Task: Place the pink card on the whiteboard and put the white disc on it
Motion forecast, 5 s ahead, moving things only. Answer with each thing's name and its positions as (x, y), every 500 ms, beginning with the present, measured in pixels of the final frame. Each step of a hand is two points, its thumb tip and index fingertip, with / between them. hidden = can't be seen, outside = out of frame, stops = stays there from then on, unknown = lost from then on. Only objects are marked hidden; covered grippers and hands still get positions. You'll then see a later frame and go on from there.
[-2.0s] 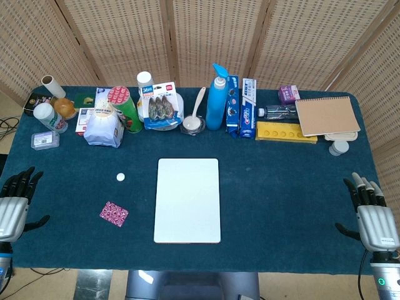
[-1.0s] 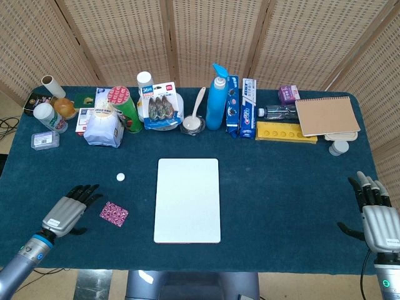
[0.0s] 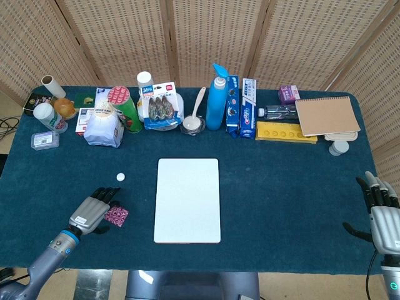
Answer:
pink patterned card: (114, 214) (114, 214) (114, 214) (115, 213) (119, 208) (150, 199) (175, 199) (184, 202) stops
left robot hand: (109, 228)/(119, 204) (108, 224)/(118, 201) (110, 224)/(118, 201) (109, 223)/(119, 200) (112, 218)/(123, 195) (141, 209)/(155, 186) (165, 207)/(184, 178) (165, 200)/(185, 164) (129, 181)/(137, 153) (118, 181)/(125, 156) (117, 181)/(124, 158)

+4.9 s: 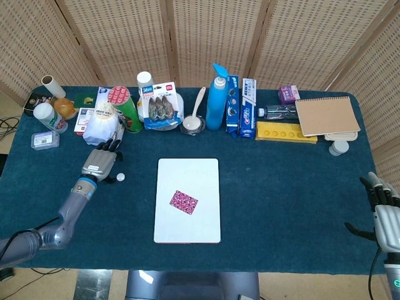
small white disc: (121, 177) (121, 177) (121, 177) (121, 177) (120, 177) (121, 177) (144, 187) (168, 201) (179, 205) (181, 202) (182, 201)
left robot hand: (114, 181)/(121, 157) (126, 182)/(135, 161) (124, 184)/(132, 163) (121, 184)/(128, 164) (118, 184)/(124, 169) (119, 184)/(124, 171) (141, 195)/(148, 180) (165, 206)/(172, 195) (177, 211)/(183, 200) (177, 207)/(186, 193) (173, 204)/(189, 176)

